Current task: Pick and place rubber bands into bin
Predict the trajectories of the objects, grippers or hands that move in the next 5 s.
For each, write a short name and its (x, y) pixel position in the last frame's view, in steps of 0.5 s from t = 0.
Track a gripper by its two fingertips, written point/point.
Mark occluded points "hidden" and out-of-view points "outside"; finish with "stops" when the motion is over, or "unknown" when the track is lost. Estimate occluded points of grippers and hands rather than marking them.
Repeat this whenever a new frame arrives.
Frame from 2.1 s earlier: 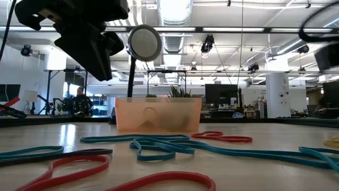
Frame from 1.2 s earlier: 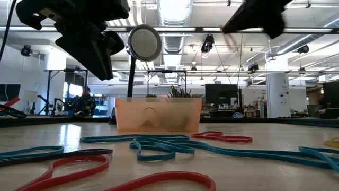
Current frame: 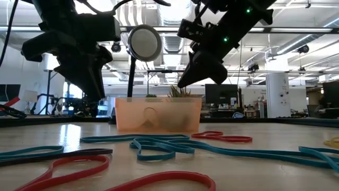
robot's left gripper: (101, 97)/(98, 98) (102, 97)/(99, 98) (48, 106)/(41, 103) outside outside outside outside outside outside outside (59, 85)/(58, 85)
robot's right gripper: (179, 86)/(179, 86) (182, 79)/(182, 76) (227, 63)/(222, 64) (244, 84)/(240, 83) (241, 82)/(237, 82) (241, 82)/(237, 82) (238, 80)/(235, 81) (240, 83)/(236, 83) (240, 83)/(236, 83) stops

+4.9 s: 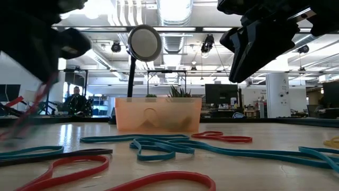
red rubber band: (28, 112) (41, 122) (59, 124) (92, 102) (126, 79) (147, 80) (144, 96) hidden hidden hidden hidden
teal rubber band: (19, 133) (41, 136) (58, 140) stops
robot's left gripper: (53, 82)/(52, 82) (64, 109)/(59, 109) (76, 115)/(73, 115) (92, 103)/(92, 103) (141, 43)/(141, 43) (147, 57)/(147, 57) (140, 84)/(140, 84) (138, 87)/(137, 89) (123, 75)/(121, 76) (87, 81)/(82, 79) (67, 104)/(62, 102)
robot's right gripper: (236, 82)/(233, 82) (243, 94)/(239, 94) (243, 95)/(239, 95) (243, 95)/(239, 95) (243, 95)/(239, 95) (240, 95)/(237, 94) (239, 94)/(235, 94) (235, 93)/(233, 92) (236, 93)/(233, 93) (230, 96)/(227, 95) (245, 105)/(242, 104)

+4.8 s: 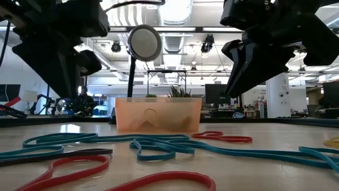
long black rubber band: hidden hidden hidden hidden hidden hidden hidden hidden (197, 50) (187, 70) (173, 97)
robot's left gripper: (74, 98)/(69, 96) (69, 111)/(65, 111) (73, 111)/(69, 110) (64, 121)/(59, 121) (64, 120)/(59, 120) (65, 120)/(60, 120) (64, 120)/(60, 120) (64, 120)/(60, 120) (64, 120)/(60, 120) (63, 121)/(58, 121) (61, 121)/(56, 121)
robot's right gripper: (230, 97)/(227, 96) (251, 107)/(247, 106) (317, 118)/(314, 116) outside outside outside outside (300, 1)/(300, 1) (204, 17)/(204, 17) (174, 55)/(174, 55) (171, 78)/(171, 77)

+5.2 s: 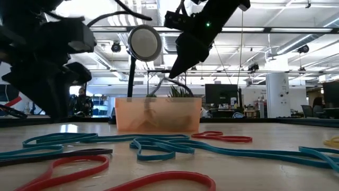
teal rubber band: (58, 140) (58, 140) (58, 140) (58, 140) (58, 139) (60, 135) (61, 131) (87, 103) (124, 70) hidden hidden
robot's left gripper: (64, 116)/(59, 116) (76, 100)/(71, 99) (65, 119)/(59, 119) (60, 130)/(54, 129) (59, 132)/(53, 131) (54, 141)/(48, 140) (56, 130)/(56, 129) (84, 98)/(84, 98) (122, 57)/(122, 57) (139, 58)/(139, 58) (141, 76)/(142, 79)
robot's right gripper: (171, 78)/(172, 77) (190, 70)/(189, 72) (209, 55)/(204, 58) (208, 54)/(205, 56) (207, 53)/(204, 55) (207, 53)/(204, 55) (207, 53)/(205, 55) (209, 53)/(206, 55) (225, 51)/(221, 53) (229, 56)/(225, 57) (243, 80)/(240, 80)

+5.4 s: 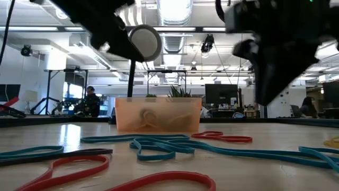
short wide black band: hidden hidden hidden hidden hidden hidden hidden hidden (285, 33) (223, 36) (190, 54)
robot's left gripper: (141, 57)/(142, 59) (105, 53)/(100, 53) (105, 53)/(101, 53) (107, 51)/(102, 50) (107, 51)/(102, 51) (106, 53)/(101, 53) (105, 56)/(101, 56) (106, 60)/(102, 61) (107, 59)/(103, 60) (111, 54)/(108, 55) (114, 50)/(113, 52)
robot's right gripper: (263, 104)/(259, 103) outside outside outside outside outside outside outside (270, 23)/(270, 23) (224, 36)/(224, 36) (192, 57)/(192, 57)

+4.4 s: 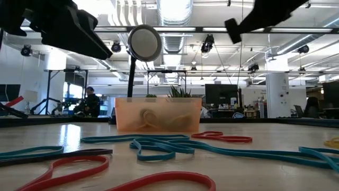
short wide black band: (233, 31) (196, 49) (183, 76) (179, 93) hidden hidden hidden hidden hidden hidden hidden
robot's left gripper: (110, 54)/(106, 55) (114, 51)/(113, 53) (114, 51)/(113, 52) (114, 51)/(113, 53) (114, 51)/(113, 53) (94, 66)/(84, 64) (31, 85)/(10, 72) outside outside outside outside
robot's right gripper: (236, 32)/(236, 32) (197, 50)/(197, 50) (183, 82)/(183, 82) (179, 90)/(180, 90) (175, 86)/(177, 86) (195, 65)/(193, 68) (231, 61)/(226, 64) (242, 76)/(237, 79) stops

